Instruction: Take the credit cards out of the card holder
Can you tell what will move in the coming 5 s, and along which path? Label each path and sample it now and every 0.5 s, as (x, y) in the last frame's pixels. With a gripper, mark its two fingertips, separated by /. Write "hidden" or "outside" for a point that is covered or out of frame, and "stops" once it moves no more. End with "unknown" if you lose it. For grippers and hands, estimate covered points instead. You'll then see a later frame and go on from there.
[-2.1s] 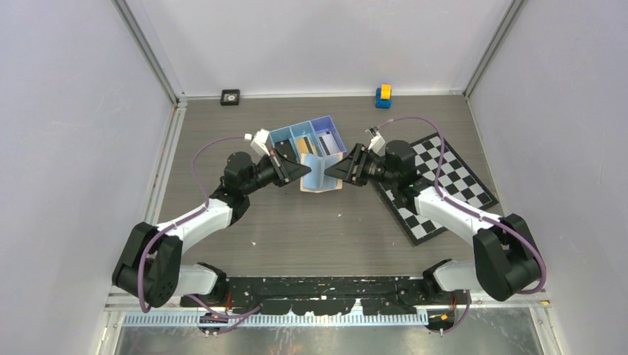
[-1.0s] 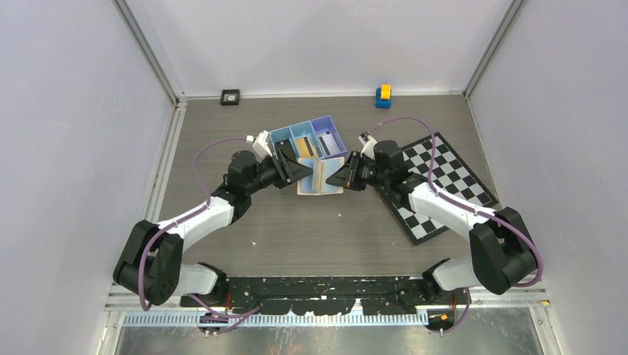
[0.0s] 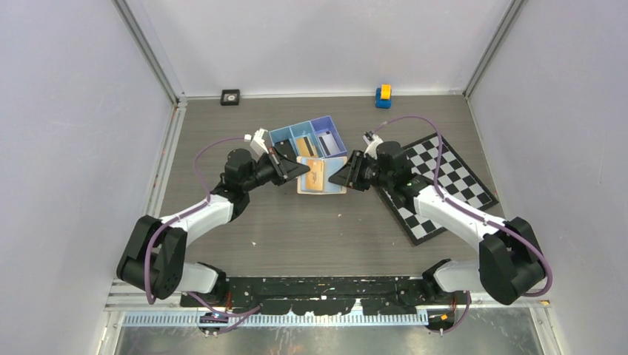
card holder: (322, 176) (321, 176) (325, 173) (327, 172) (328, 171) (311, 168) (293, 166) (278, 164) (267, 164) (259, 164) (255, 164)
first gold credit card: (315, 176) (313, 176) (317, 171) (320, 171) (324, 170) (330, 169) (336, 167) (335, 164) (319, 158) (310, 150) (306, 146)
robot's left gripper: (308, 168)/(308, 168) (306, 168)/(306, 168) (311, 164)/(311, 163) (315, 164)/(315, 163) (316, 162)/(316, 162) (309, 162)/(309, 161) (289, 161)/(290, 160) (266, 160)/(267, 160) (257, 163)/(258, 163) (246, 166)/(247, 165) (243, 166)/(244, 165)
robot's right gripper: (331, 179)/(336, 180) (347, 165)/(354, 166) (329, 177)/(333, 178) (325, 172)/(329, 173) (328, 166)/(328, 167) (337, 165)/(337, 165) (342, 163)/(342, 163) (347, 164)/(347, 164) (334, 150)/(334, 150) (313, 149)/(313, 149) (308, 143)/(308, 143)

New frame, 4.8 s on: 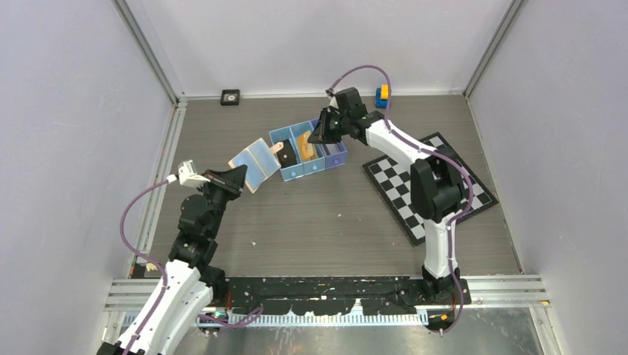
card holder: (255, 164) (255, 165) (255, 165) (255, 165) (255, 165) (270, 167) (294, 168) (305, 168) (308, 169) (308, 172) (305, 176)
robot's left gripper: (243, 165)/(244, 165) (243, 166)/(244, 166) (243, 166)/(244, 166) (243, 167)/(244, 166) (243, 167)/(244, 166) (252, 168)/(253, 167) (281, 164)/(281, 164) (289, 162)/(289, 162) (297, 161)/(298, 161) (293, 166)/(294, 165) (293, 170)/(294, 169)
robot's right gripper: (309, 142)/(309, 142) (307, 142)/(307, 142) (310, 143)/(310, 143) (317, 138)/(317, 138) (309, 148)/(315, 149) (324, 144)/(337, 145) (333, 174)/(349, 177) (328, 170)/(340, 172) (317, 177)/(331, 176) (321, 178)/(333, 176) (319, 177)/(328, 175)

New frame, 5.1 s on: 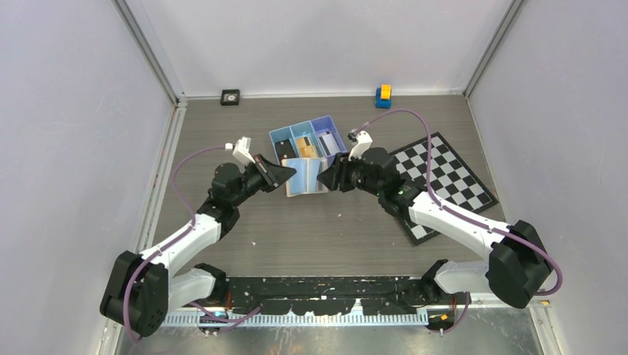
card holder: (305, 177) (309, 177) (313, 177) (324, 188) (328, 192) (329, 195) (329, 196) (329, 196) (331, 195) (324, 192) (313, 180)
second gold credit card: hidden hidden hidden (333, 192) (333, 194) (334, 196) (334, 198) (335, 198) (337, 198) (332, 193) (323, 179)
robot's left gripper: (294, 170)/(295, 170) (300, 169)/(301, 169) (306, 169)/(307, 169) (318, 176)/(318, 175) (318, 178)/(319, 178) (317, 183)/(325, 179) (316, 185)/(322, 182) (315, 188)/(319, 186) (322, 188)/(326, 186) (319, 189)/(319, 188) (301, 171)/(301, 171)
robot's right gripper: (319, 177)/(328, 175) (314, 183)/(323, 181) (311, 183)/(314, 182) (316, 183)/(316, 183) (326, 191)/(326, 191) (322, 188)/(322, 188) (324, 187)/(324, 187) (328, 191)/(328, 191) (328, 191)/(328, 191) (339, 180)/(340, 180) (339, 169)/(359, 174)

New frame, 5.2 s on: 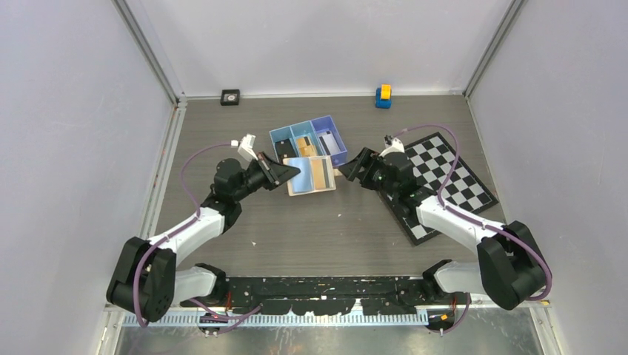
card holder: (310, 176) (309, 169) (311, 172) (311, 173) (311, 174) (310, 174) (308, 174) (308, 172) (315, 175) (325, 177) (327, 177)
second gold credit card: (320, 174) (319, 167) (317, 170) (314, 171) hidden hidden (306, 172) (306, 171) (313, 173) (325, 177) (326, 176)
robot's left gripper: (298, 169)/(298, 169) (297, 164)/(297, 163) (299, 167)/(299, 167) (302, 168)/(302, 168) (305, 168)/(305, 168) (305, 170)/(306, 170) (300, 169)/(300, 169) (298, 166)/(298, 166) (305, 169)/(306, 168) (318, 171)/(319, 170) (318, 170)/(319, 170)
robot's right gripper: (341, 168)/(357, 174) (334, 173)/(346, 178) (327, 168)/(337, 171) (320, 175)/(331, 177) (312, 180)/(326, 181) (310, 183)/(325, 183) (319, 174)/(338, 176) (327, 171)/(343, 171) (323, 177)/(331, 177) (320, 172)/(332, 173) (325, 168)/(331, 169)

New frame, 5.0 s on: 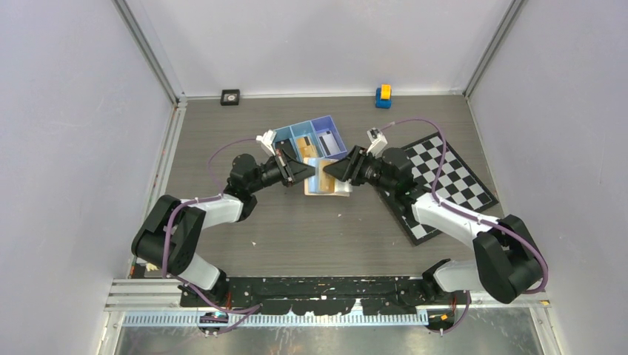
card holder: (327, 177) (326, 172) (326, 168) (324, 168) (325, 167) (322, 168) (320, 168) (320, 168) (320, 168) (317, 167) (312, 168)
second gold credit card: (327, 177) (323, 170) (318, 166) (317, 165) (315, 165) (316, 164) (319, 162) (318, 164) (318, 166) (326, 163) (332, 159)
robot's left gripper: (319, 170)/(319, 170) (315, 163)/(315, 162) (313, 161)/(313, 161) (313, 161)/(313, 160) (313, 160)/(313, 159) (311, 163)/(311, 160) (307, 162)/(307, 159) (307, 162)/(307, 160) (308, 163)/(308, 163) (305, 161)/(305, 160) (300, 161)/(300, 161)
robot's right gripper: (325, 168)/(332, 170) (324, 165)/(327, 166) (327, 164)/(327, 164) (323, 164)/(324, 165) (323, 165)/(323, 165) (325, 163)/(325, 163) (329, 160)/(329, 160) (326, 163)/(326, 163) (325, 166)/(325, 166) (333, 161)/(333, 161) (340, 158)/(340, 158)

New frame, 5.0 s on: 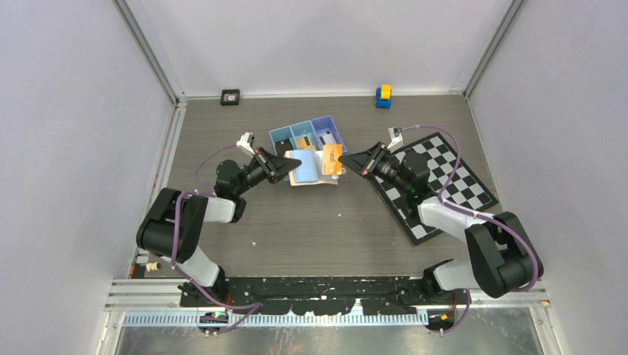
card holder: (312, 168) (299, 172) (272, 170) (265, 168) (262, 168) (263, 169) (274, 167) (293, 163) (302, 163) (301, 167) (300, 169)
second gold credit card: (333, 159) (329, 153) (324, 138) (315, 133) (314, 137) (309, 145) (310, 148) (311, 149) hidden hidden (310, 149)
robot's left gripper: (300, 161)/(300, 161) (289, 166)/(289, 166) (264, 166)/(264, 166) (256, 165)/(257, 165) (252, 167)/(252, 166) (252, 167)/(252, 167) (265, 166)/(265, 165) (283, 159)/(283, 159) (287, 160)/(287, 160) (293, 163)/(293, 163) (300, 164)/(300, 164)
robot's right gripper: (340, 158)/(340, 158) (337, 153)/(337, 153) (330, 136)/(330, 136) (320, 133)/(320, 133) (320, 135)/(320, 135) (311, 144)/(313, 145) (319, 146)/(331, 148) (324, 170)/(333, 171) (319, 171)/(324, 171) (309, 172)/(314, 171) (305, 174)/(318, 171)

